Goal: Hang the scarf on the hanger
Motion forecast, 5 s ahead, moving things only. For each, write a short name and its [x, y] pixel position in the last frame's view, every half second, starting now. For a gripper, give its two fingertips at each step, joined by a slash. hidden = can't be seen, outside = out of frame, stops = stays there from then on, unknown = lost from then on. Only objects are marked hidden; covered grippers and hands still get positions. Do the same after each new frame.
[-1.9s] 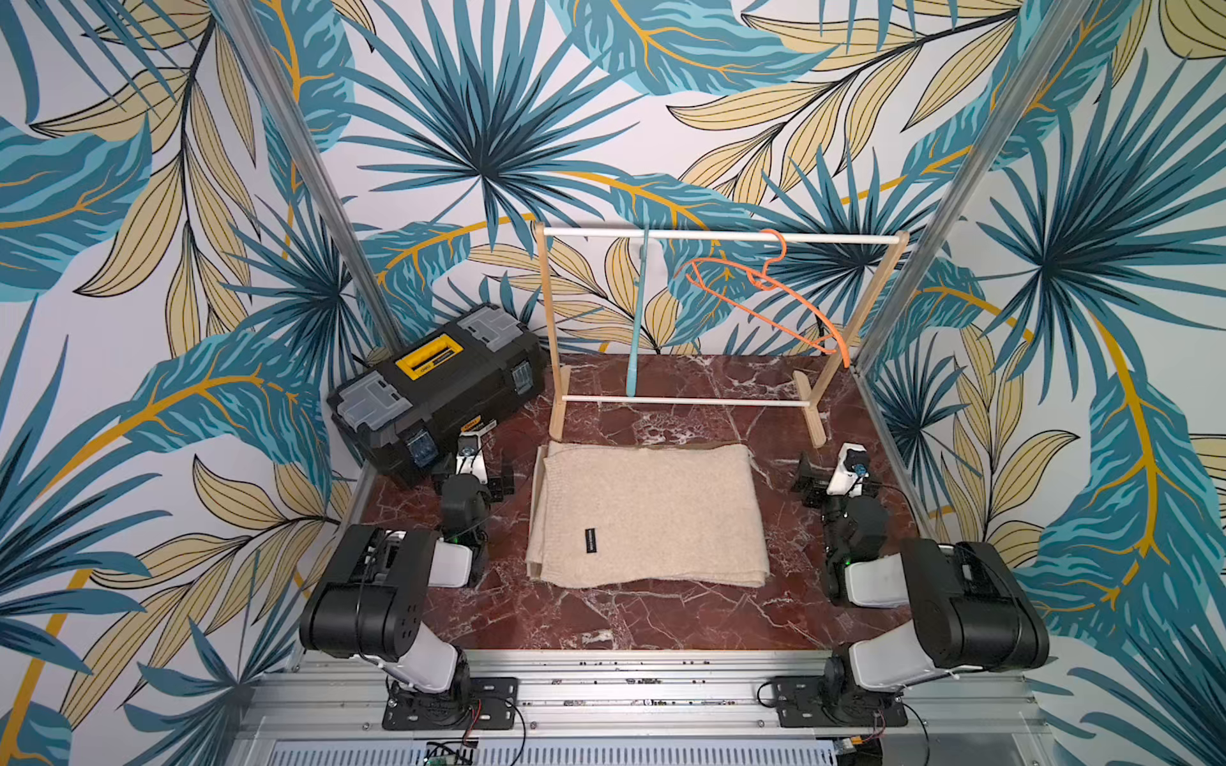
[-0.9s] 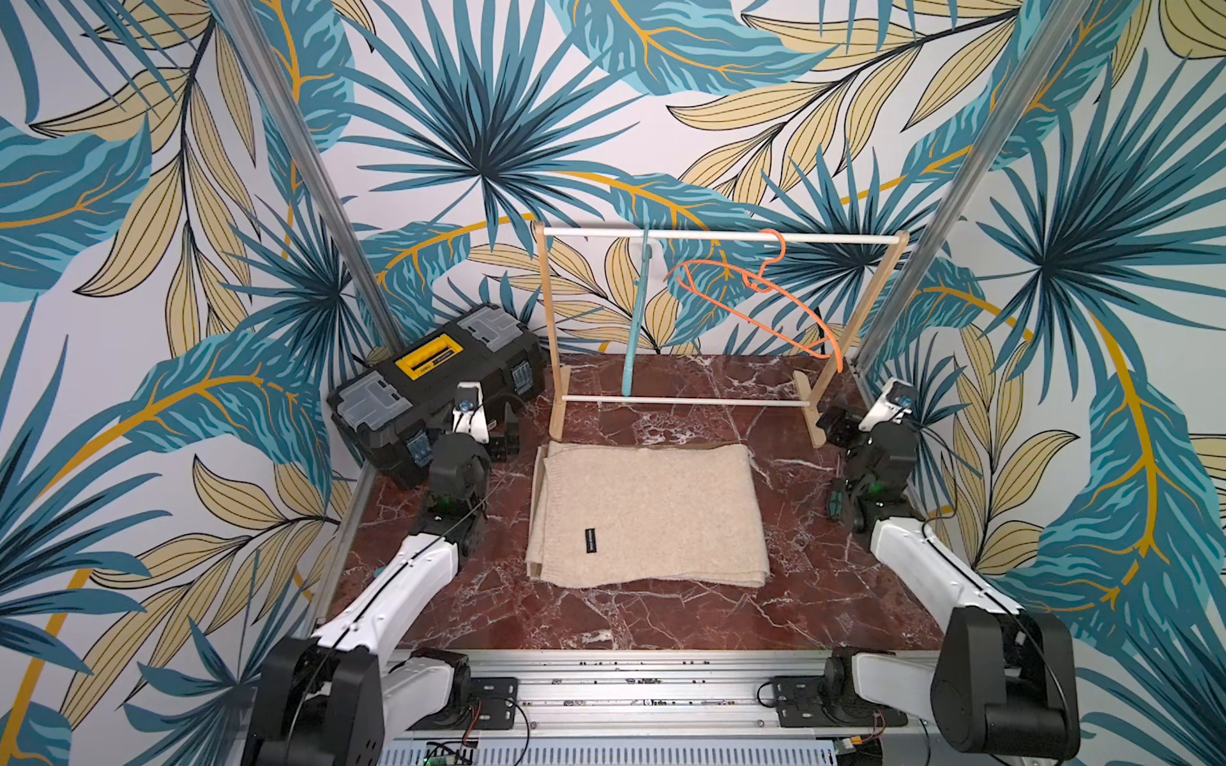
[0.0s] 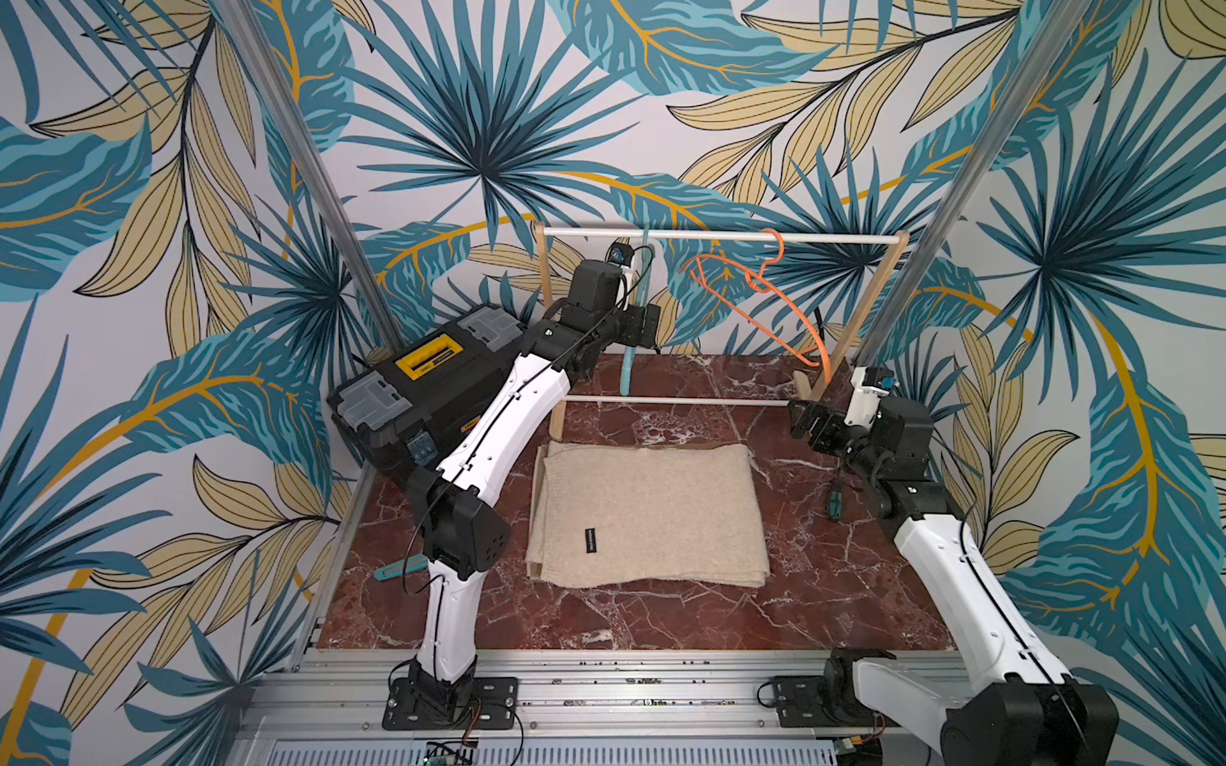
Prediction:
teal hanger: [634, 312] [623, 306] [620, 301] [617, 330] [615, 383] [613, 444] [623, 481] [630, 501] [632, 503] [635, 506] [640, 509]
beige scarf: [647, 515] [647, 515] [647, 515] [647, 515] [647, 515] [647, 515] [647, 515] [647, 515] [641, 511] [621, 508] [613, 507]
robot's left gripper: [607, 302]/[655, 313] [617, 299]/[643, 305] [634, 294]/[638, 295] [616, 282]/[620, 283] [594, 341]/[599, 342] [585, 440]/[590, 440] [609, 489]/[613, 488] [611, 505]/[614, 505] [610, 517]/[614, 516] [618, 520]/[622, 519] [622, 522]/[626, 521]
robot's right gripper: [792, 403]/[834, 415] [784, 403]/[825, 415] [774, 401]/[813, 413] [758, 397]/[797, 406] [756, 404]/[794, 414] [741, 477]/[761, 485] [738, 502]/[758, 510] [745, 512]/[759, 517] [734, 502]/[735, 502] [650, 477]/[650, 477] [631, 492]/[632, 493]

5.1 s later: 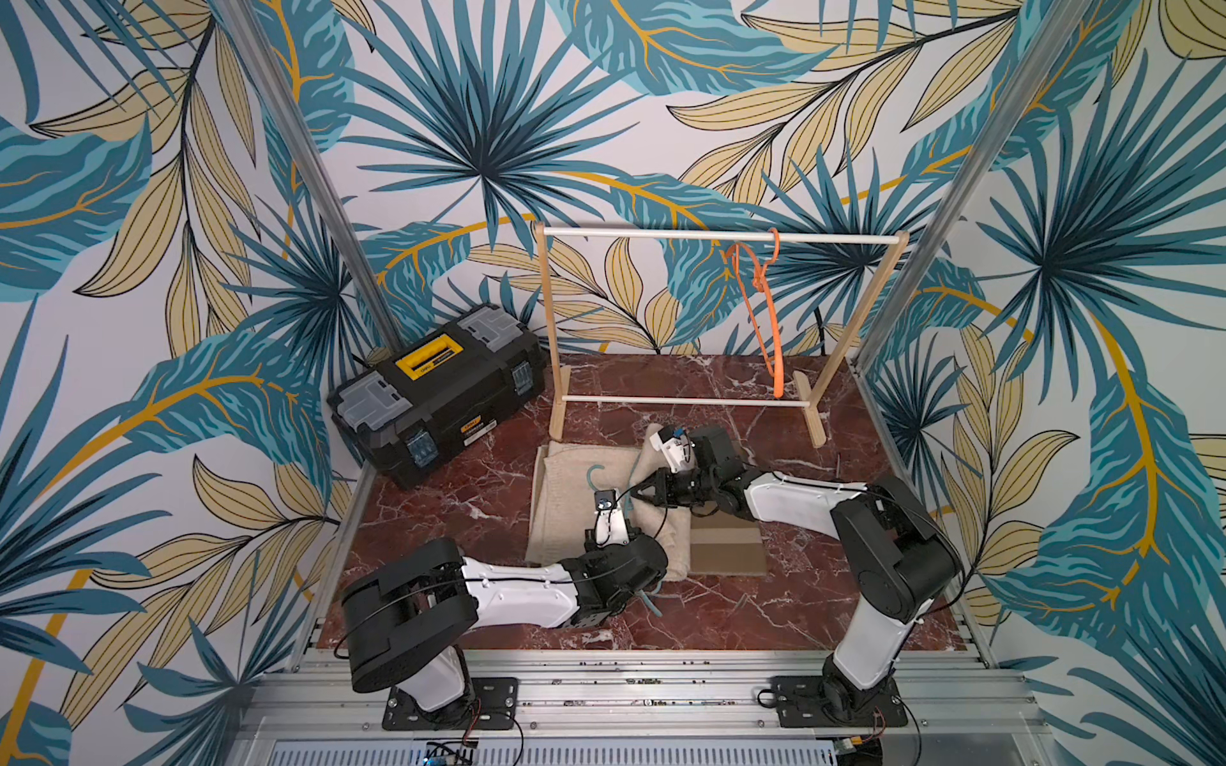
teal hanger: [642, 509] [636, 511] [644, 507] [646, 505] [648, 500] [655, 497] [657, 491] [657, 489] [665, 500] [672, 505] [674, 508]
robot's left gripper: [625, 523]/[629, 523] [619, 521]/[623, 521] [628, 511]/[631, 510] [628, 511]/[632, 511] [632, 500]/[636, 500] [642, 498]/[646, 497] [644, 495]/[647, 494] [644, 494]/[648, 493] [653, 508]/[657, 508] stops
robot's right gripper: [634, 494]/[634, 494] [625, 492]/[626, 492] [637, 489]/[637, 489] [648, 487]/[649, 487] [654, 494]/[655, 494] [638, 497]/[656, 498] [656, 490]/[676, 490] [651, 486]/[675, 486] [661, 512]/[683, 511] [662, 506]/[684, 504] [650, 505]/[661, 505]

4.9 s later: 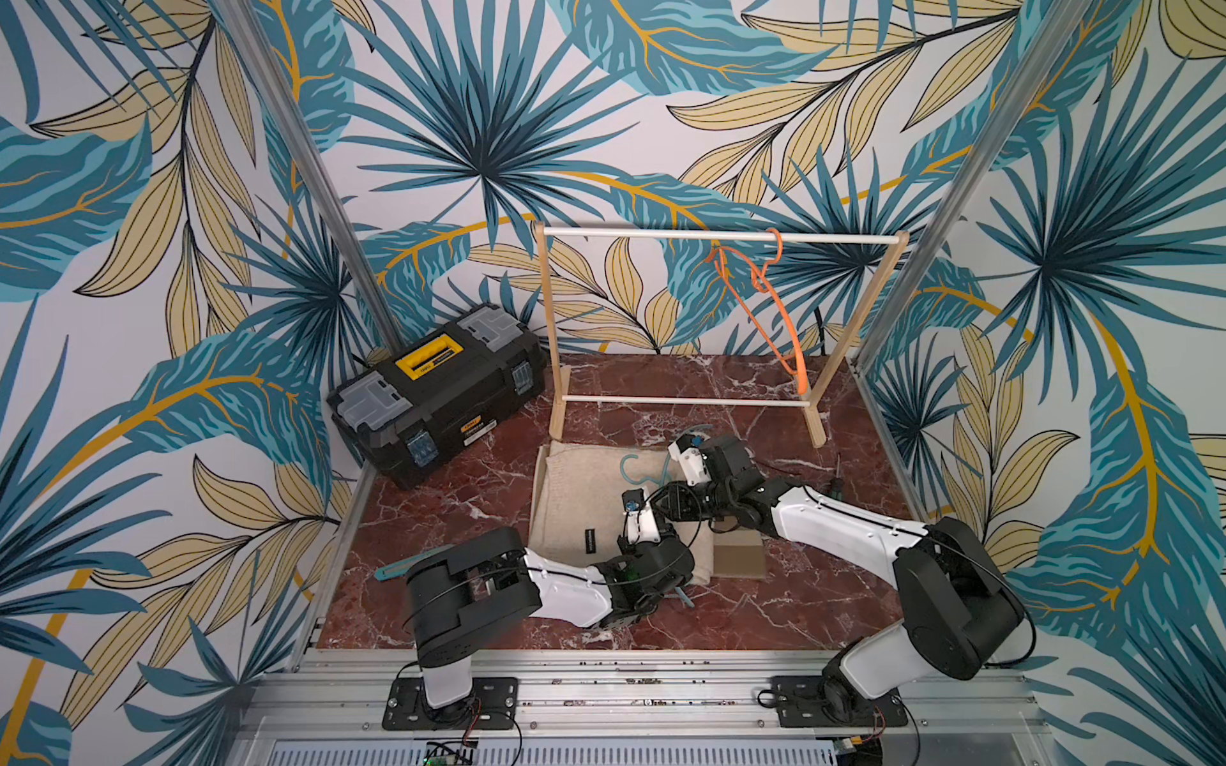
beige scarf: [625, 511] [623, 511] [628, 511] [628, 511] [626, 511] [626, 511] [626, 510] [613, 508] [592, 513] stops
robot's left gripper: [658, 514]/[662, 513] [655, 514]/[659, 514] [652, 496]/[677, 498] [661, 501]/[679, 504] [664, 515]/[678, 515] [675, 505]/[685, 504] [692, 496]/[693, 496] [631, 491]/[632, 490] [575, 491]/[576, 490] [551, 493]/[552, 493] [536, 508]/[543, 504]
robot's right gripper: [651, 504]/[662, 504] [653, 505]/[656, 506] [673, 514]/[674, 514] [680, 512]/[681, 512] [687, 505]/[687, 506] [687, 505]/[687, 506] [687, 506]/[687, 507] [672, 497]/[672, 498] [649, 493]/[648, 494] [655, 500]/[654, 501] [654, 503]/[654, 504]

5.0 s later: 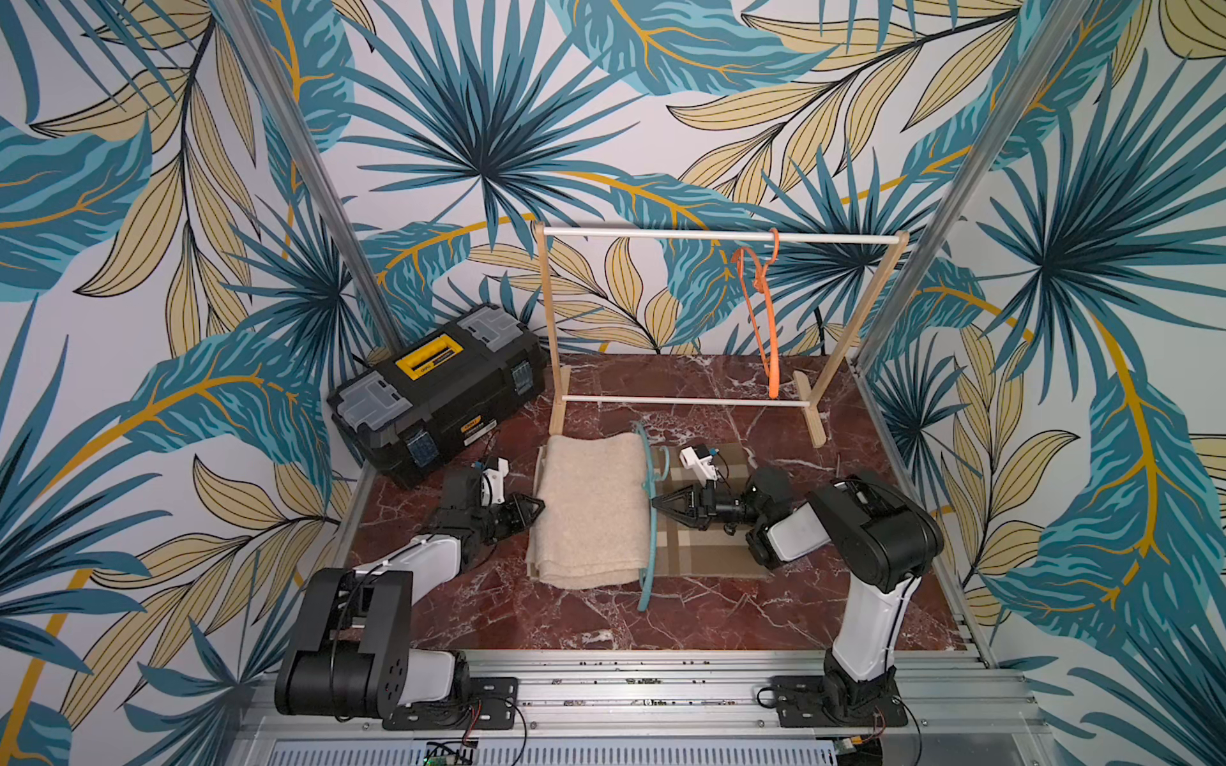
teal hanger: [655, 506] [649, 498] [634, 466] [625, 438] [623, 410] [623, 406] [618, 402] [612, 384] [611, 364] [614, 342] [618, 321]
beige scarf: [592, 511] [593, 509] [598, 494] [609, 469] [618, 437] [619, 433] [616, 427] [605, 411] [601, 392] [604, 368] [609, 346]
robot's left gripper: [536, 508]/[543, 504] [569, 478]/[586, 473] [578, 513]/[591, 506] [572, 451]/[590, 448] [585, 470]/[626, 476] [597, 446]/[640, 452] [617, 444]/[623, 445] [618, 409]/[623, 409] [615, 353]/[620, 353] [621, 307]/[624, 306] [623, 324]/[632, 319]
robot's right gripper: [654, 503]/[654, 504] [649, 501]/[649, 502] [638, 464]/[638, 465] [622, 434]/[623, 435] [620, 392]/[621, 393] [619, 397]/[620, 398] [620, 393]/[621, 395] [631, 349]/[642, 358] [706, 320]/[719, 326] [727, 327]/[742, 336] [735, 316]/[753, 325]

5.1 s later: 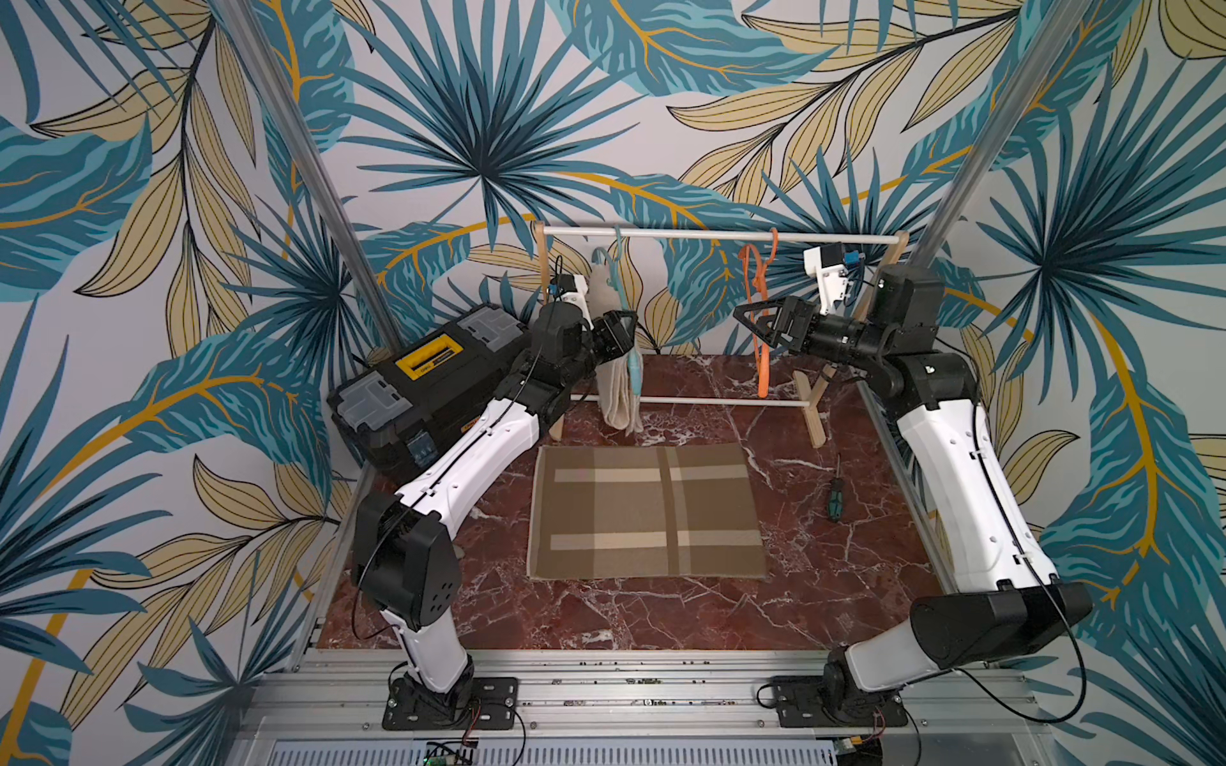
teal hanger: [621, 318] [616, 319] [616, 319] [621, 316] [621, 315] [622, 311] [620, 307] [614, 312] [601, 310] [593, 311] [589, 313]
beige scarf: [613, 345] [608, 345] [609, 343] [616, 339] [611, 337] [615, 338] [611, 340] [608, 337] [589, 331] stops
orange hanger: [760, 314] [760, 314] [760, 314] [761, 314] [762, 314] [758, 312] [755, 305] [775, 301] [757, 304] [746, 289] [748, 291]
robot's left gripper: [616, 325]/[635, 315] [578, 330]/[619, 318] [693, 308]/[741, 307] [715, 347]/[760, 345] [704, 342]/[749, 336] [756, 323]/[795, 316] [754, 355]/[789, 347] [716, 362]/[750, 352] [690, 355]/[723, 342] [675, 357]/[706, 343] [677, 326]/[706, 314]
robot's right gripper: [736, 312]/[758, 321] [745, 334]/[780, 340] [771, 326]/[818, 335] [810, 336]/[862, 350] [808, 341]/[861, 356] [814, 341]/[867, 356] [810, 351]/[861, 364] [795, 315]/[848, 313] [760, 302]/[806, 292] [762, 298]/[766, 298] [763, 313]/[767, 312]

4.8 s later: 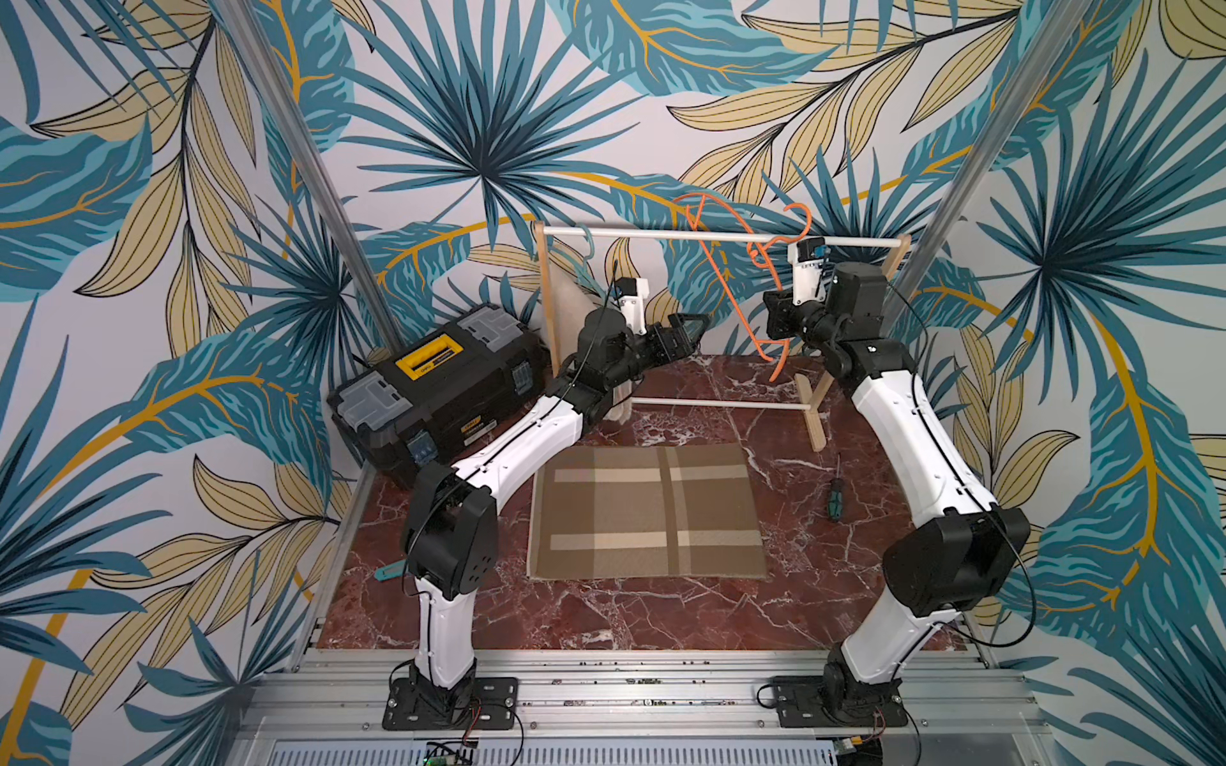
orange hanger: [749, 276] [748, 308] [734, 344] [703, 382] [699, 402] [697, 410] [693, 406] [680, 432] [683, 452] [690, 455] [700, 448]
robot's left gripper: [677, 332]/[708, 320] [675, 341]/[702, 328] [670, 341]/[693, 327] [697, 372]/[718, 354] [686, 387]/[711, 369] [692, 403]/[722, 385] [714, 403]/[722, 397] [709, 422]/[711, 421] [713, 454]/[713, 452] [714, 450]/[714, 448] [718, 439]/[718, 438]
robot's right gripper: [765, 295]/[769, 295] [767, 321]/[771, 320] [753, 354]/[758, 353] [719, 393]/[724, 392] [716, 414]/[720, 413] [713, 423]/[718, 421] [714, 431]/[718, 429] [715, 441]/[750, 430] [734, 484]/[777, 488] [729, 480]/[748, 476] [717, 489]/[723, 487]

